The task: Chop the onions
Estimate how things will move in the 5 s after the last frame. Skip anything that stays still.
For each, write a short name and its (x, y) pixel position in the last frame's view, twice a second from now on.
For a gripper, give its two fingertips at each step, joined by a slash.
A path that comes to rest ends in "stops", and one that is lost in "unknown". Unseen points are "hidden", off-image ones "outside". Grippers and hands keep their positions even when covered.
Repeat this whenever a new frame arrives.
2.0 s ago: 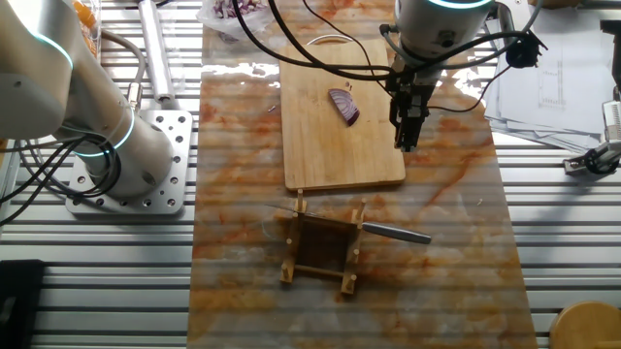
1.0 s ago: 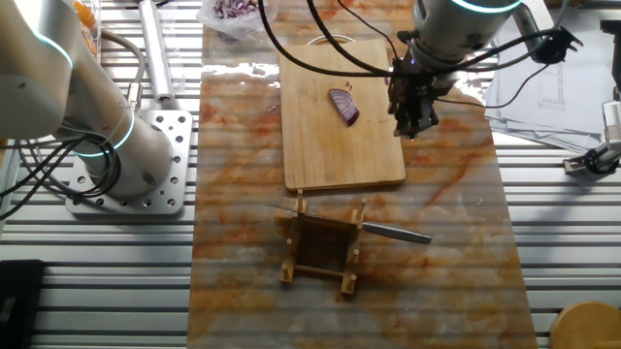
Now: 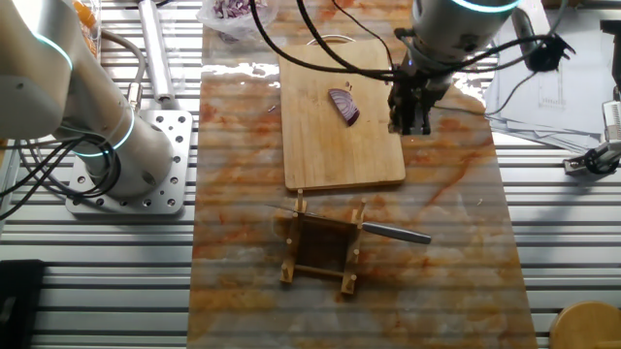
gripper: (394, 127)/(394, 127) (385, 146)/(385, 146) (367, 172)/(367, 172) (356, 194)/(356, 194) (356, 194)/(356, 194) (357, 193)/(357, 193) (354, 196)/(354, 198) (341, 196)/(336, 218) (341, 202)/(337, 223) (339, 205)/(335, 227) (339, 209)/(335, 230)

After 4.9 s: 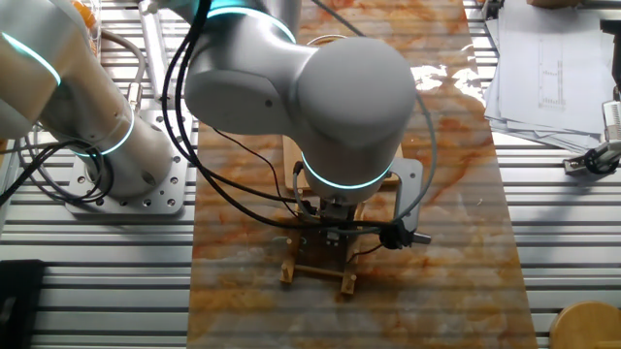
gripper: (339, 209)/(336, 229) (338, 211)/(335, 232) (337, 213)/(334, 233) (337, 214)/(333, 234) (336, 213)/(332, 233) (336, 219)/(334, 229) (336, 219)/(334, 229) stops

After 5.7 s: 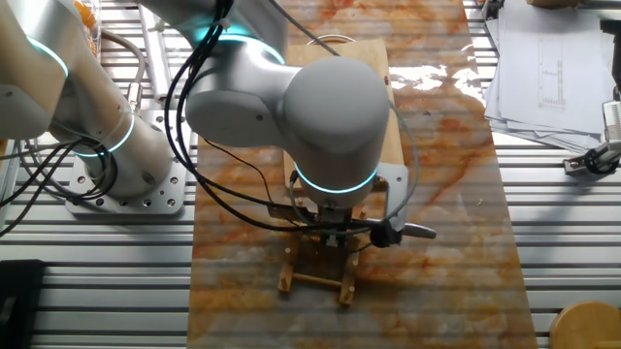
steel cleaver knife: (349, 221) (360, 196) (374, 164) (388, 133) (403, 106) (408, 94) (408, 94) (408, 93) (408, 87) (396, 59) (394, 56)
gripper: (337, 225)/(337, 226) (339, 221)/(339, 222) (350, 187)/(350, 187) (374, 138)/(374, 139) (397, 104)/(397, 105) (395, 102)/(395, 103) (396, 103)/(396, 103) (396, 103)/(396, 104) (396, 98)/(396, 98) (386, 72)/(387, 72) (387, 67)/(387, 68)

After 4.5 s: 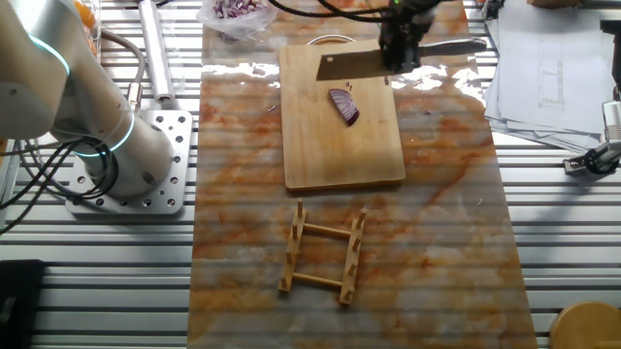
steel cleaver knife: (396, 59) (394, 56) (395, 57) (388, 59) (373, 65) (361, 72) (358, 73) (356, 75) stops
gripper: (386, 72)/(387, 72) (387, 67)/(387, 68) (386, 68)/(386, 69) (386, 68)/(386, 68) (362, 76)/(362, 76) (351, 82)/(351, 83) (350, 84)/(350, 84) (349, 87)/(349, 87) stops

